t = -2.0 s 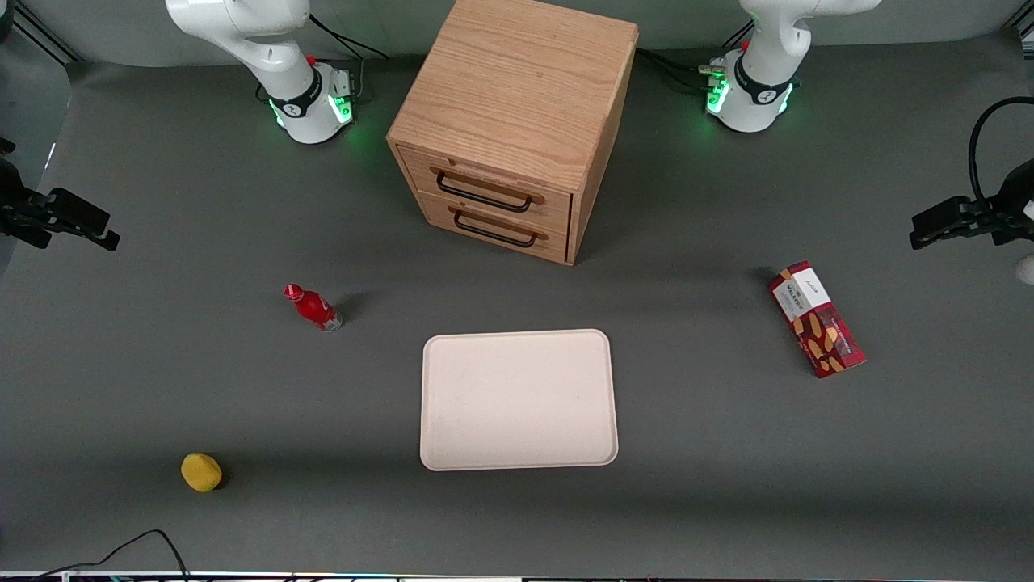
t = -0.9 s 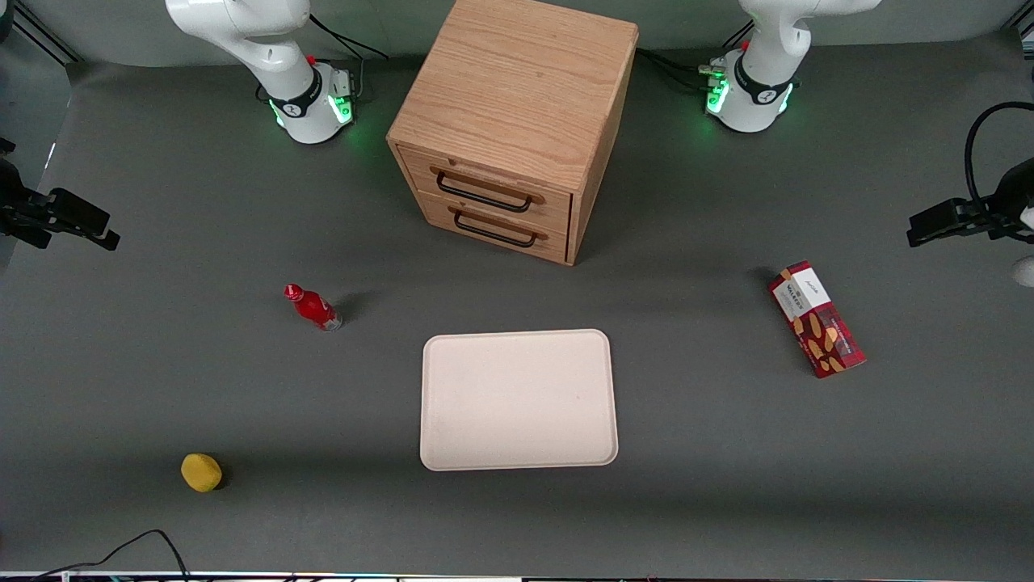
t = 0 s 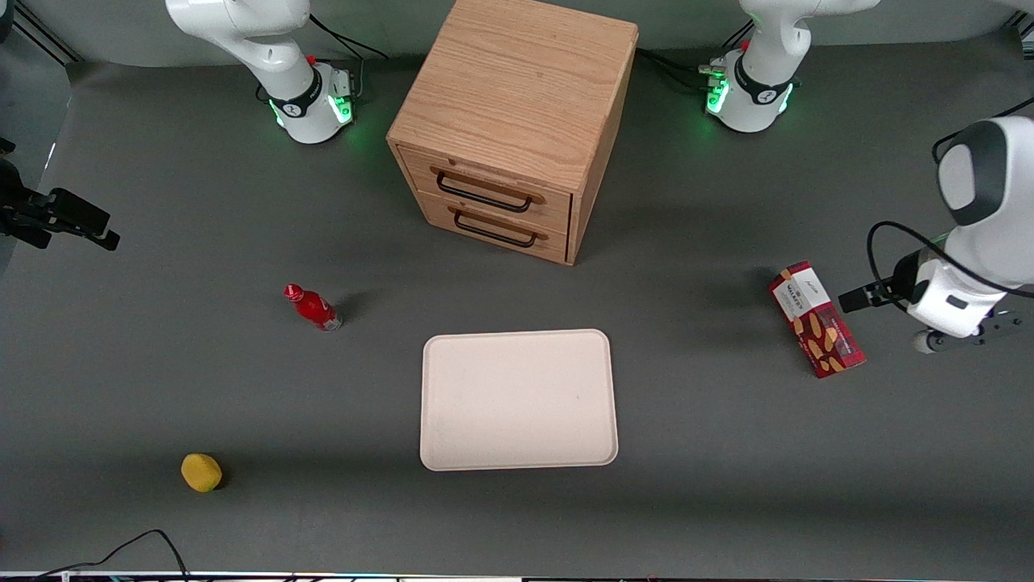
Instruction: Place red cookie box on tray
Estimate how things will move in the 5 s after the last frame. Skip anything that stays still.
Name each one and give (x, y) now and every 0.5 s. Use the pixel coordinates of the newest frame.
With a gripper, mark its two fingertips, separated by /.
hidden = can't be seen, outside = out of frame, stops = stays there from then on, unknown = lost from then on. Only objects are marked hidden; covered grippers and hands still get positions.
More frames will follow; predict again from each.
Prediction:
red cookie box: (817, 320) (817, 320) (817, 320) (817, 320) (817, 320) (839, 294) (872, 248) (824, 229) (694, 262) (591, 334) (580, 353)
gripper: (846, 305)/(899, 291) (819, 322)/(864, 308) (812, 333)/(853, 317) (814, 334)/(844, 322) (820, 331)/(829, 327) (841, 310)/(848, 307) (884, 262)/(893, 258) (840, 247)/(850, 244) (696, 281)/(705, 277) (590, 347)/(598, 344) (585, 381)/(593, 379)

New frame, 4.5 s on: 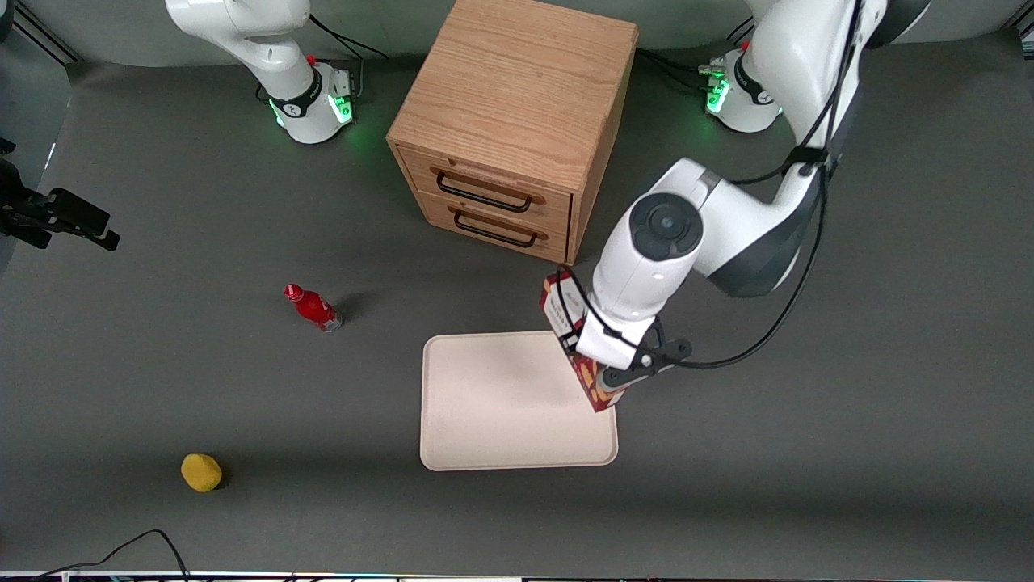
red cookie box: (582, 341) (580, 355) (578, 368) (580, 380) stops
gripper: (588, 353)/(596, 350) (582, 381)/(590, 378) (574, 380)/(582, 378) (578, 391)/(587, 388) (582, 400)/(591, 397) (579, 401)/(596, 397) (566, 404)/(611, 392) (586, 367)/(638, 357) (745, 318)/(813, 315) (908, 261)/(985, 260) (919, 221)/(997, 218)

